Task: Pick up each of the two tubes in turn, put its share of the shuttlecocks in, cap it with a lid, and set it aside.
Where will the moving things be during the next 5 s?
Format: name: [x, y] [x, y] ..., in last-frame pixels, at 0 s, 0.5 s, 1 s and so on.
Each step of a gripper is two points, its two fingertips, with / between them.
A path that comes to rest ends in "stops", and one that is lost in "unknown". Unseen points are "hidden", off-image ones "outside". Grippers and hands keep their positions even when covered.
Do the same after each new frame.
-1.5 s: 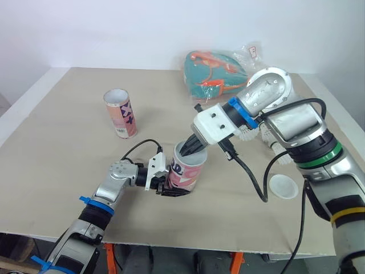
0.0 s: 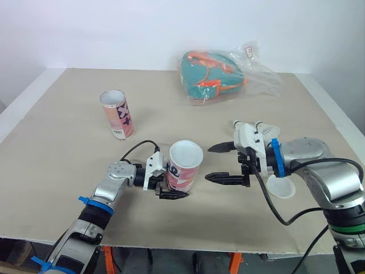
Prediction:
pink tube with circle pattern: [184, 167] [180, 168] [180, 168] [180, 168] [171, 170] [178, 157] [260, 139] [343, 121] [341, 127] [340, 132] [339, 135]
white round lid: [186, 154] [181, 155] [181, 155] [181, 155] [172, 154] [179, 140] [270, 119] [362, 98] [360, 105] [359, 113] [358, 117]
left gripper: [185, 167]/[189, 195] [167, 169]/[169, 194] [147, 160]/[153, 188] [132, 156]/[143, 184] [130, 154]/[142, 182] [157, 134]/[168, 161] [186, 135]/[195, 162] [216, 135]/[222, 164] [216, 138]/[221, 167] [217, 141]/[221, 170] [216, 143]/[220, 172]
right gripper: [208, 150]/[205, 177] [203, 154]/[202, 182] [190, 159]/[188, 188] [181, 159]/[179, 188] [170, 162]/[167, 190] [174, 154]/[170, 171] [254, 135]/[250, 147] [334, 116]/[330, 123] [330, 124]/[324, 130] [325, 132]/[318, 138] [325, 134]/[314, 143]

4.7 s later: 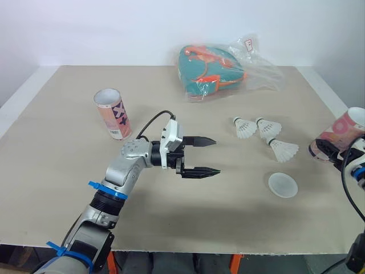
left gripper: [217, 142]/[221, 171] [216, 143]/[220, 172] [215, 145]/[219, 173] [197, 148]/[204, 173] [167, 153]/[181, 171] [144, 151]/[161, 165] [125, 145]/[145, 154] [106, 139]/[129, 144] [105, 129]/[126, 134] [109, 120]/[132, 124] [110, 116]/[132, 118]
right gripper: [323, 135]/[315, 141] [326, 133]/[314, 144] [329, 132]/[312, 147] [320, 129]/[302, 146] [302, 125]/[286, 142] [275, 125]/[260, 142] [242, 128]/[227, 144] [209, 130]/[195, 146] [205, 133]/[190, 148] [209, 132]/[193, 147] [209, 130]/[194, 145]

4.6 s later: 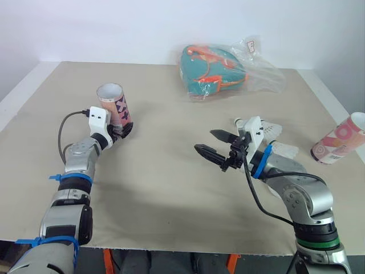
pink tube with purple crosses: [115, 108] [115, 107] [119, 119] [128, 140] [132, 150] [135, 159] [141, 168] [140, 170] [142, 169] stops
white shuttlecock: [243, 128] [243, 128] [243, 128] [241, 127] [236, 125] [232, 123] [218, 122] [200, 127] [173, 148] [154, 158] [146, 165]
left gripper: [109, 119]/[133, 122] [110, 116]/[132, 118] [119, 125]/[132, 132] [130, 144]/[135, 158] [133, 153]/[136, 168] [135, 162]/[137, 178] [140, 173]/[141, 190] [138, 174]/[139, 191] [140, 174]/[141, 191] stops
right gripper: [210, 131]/[194, 146] [209, 130]/[194, 144] [217, 134]/[201, 147] [228, 139]/[212, 150] [228, 133]/[216, 140] [227, 126]/[220, 131] [216, 124]/[212, 127] [197, 137]/[196, 140] [176, 155]/[173, 160] [163, 145]/[169, 167] [214, 137]/[211, 155]

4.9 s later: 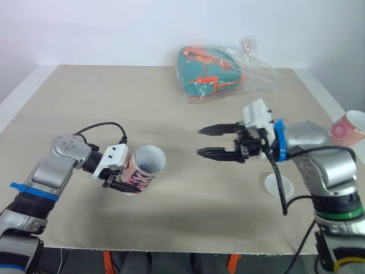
white shuttlecock: hidden [281, 149] [281, 149] [281, 149] [275, 148] [252, 120] [180, 145] [169, 152] [158, 158] [149, 163] [149, 163]
right gripper: [198, 132]/[197, 152] [279, 158]/[269, 168] [285, 155]/[273, 163] [281, 153]/[266, 159] [273, 154]/[270, 156] [249, 130]/[246, 132] [184, 153]/[182, 158] [206, 147]/[200, 157] [228, 141]/[219, 156] [252, 138]/[238, 155] [262, 135]/[246, 143]

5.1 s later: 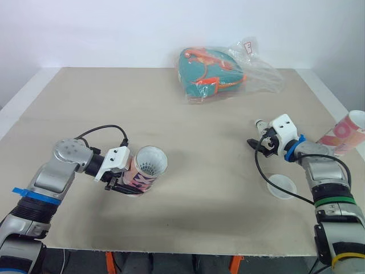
white shuttlecock: [266, 129] [265, 128] [229, 119] [190, 139] [167, 151] [155, 158] stops
right gripper: [263, 134]/[247, 140] [258, 126]/[252, 130] [220, 120]/[217, 123] [184, 145]/[182, 149] [167, 142]/[169, 155] [163, 119]/[172, 147] [167, 132]/[168, 137] [160, 151]/[162, 155] [156, 153]/[157, 157] [152, 151]/[154, 155] [160, 144]/[162, 148]

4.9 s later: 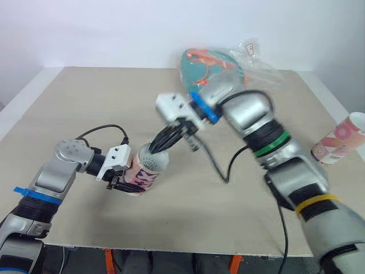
pink tube with purple crosses: [145, 170] [156, 167] [180, 159] [190, 170] [189, 167] stops
white round lid: hidden [281, 186] [281, 186] [281, 186] [279, 182] [255, 159] [210, 137] [194, 145] [196, 144] [195, 147] [196, 152]
white shuttlecock: [152, 160] [160, 156] [180, 144] [192, 157] [191, 154] [192, 154] [193, 155] [193, 155] [193, 155] hidden hidden
left gripper: [144, 173]/[145, 190] [159, 170]/[160, 189] [188, 161]/[192, 182] [194, 170]/[198, 191] [193, 167]/[198, 188] stops
right gripper: [149, 149]/[151, 153] [205, 124]/[206, 128] [267, 143]/[267, 161] [274, 162]/[274, 179] [274, 167]/[273, 175] [251, 146]/[251, 150] [204, 120]/[204, 124] [187, 128]/[189, 132] [187, 128]/[189, 132] [185, 131]/[187, 135] [185, 137]/[187, 141]

